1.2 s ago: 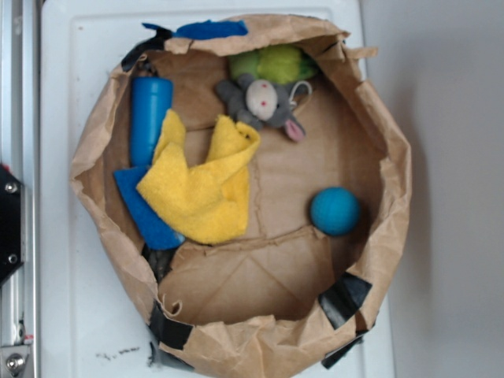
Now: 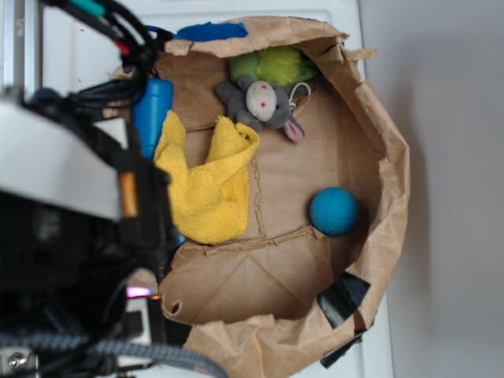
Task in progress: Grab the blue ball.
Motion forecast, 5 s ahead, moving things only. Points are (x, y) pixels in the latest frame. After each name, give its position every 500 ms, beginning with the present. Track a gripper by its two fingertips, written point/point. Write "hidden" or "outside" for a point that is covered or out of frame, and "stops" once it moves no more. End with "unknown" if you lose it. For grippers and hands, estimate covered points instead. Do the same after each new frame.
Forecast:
black robot gripper: (122, 142)/(140, 283) (150, 144)/(159, 274) (151, 142)/(157, 272) (202, 162)/(192, 283) (247, 185)/(235, 298) (259, 160)/(253, 264) (263, 162)/(257, 257) (268, 177)/(261, 266) (314, 177)/(306, 258) (344, 167)/(339, 244) (344, 167)/(339, 244)

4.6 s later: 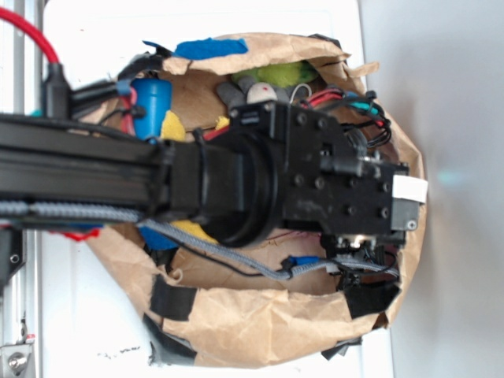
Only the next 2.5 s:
black robot gripper: (346, 164)/(343, 240) (344, 168)/(338, 245) (341, 180)/(335, 238) (339, 185)/(333, 234) (323, 177)/(318, 230) (274, 156)/(267, 220)

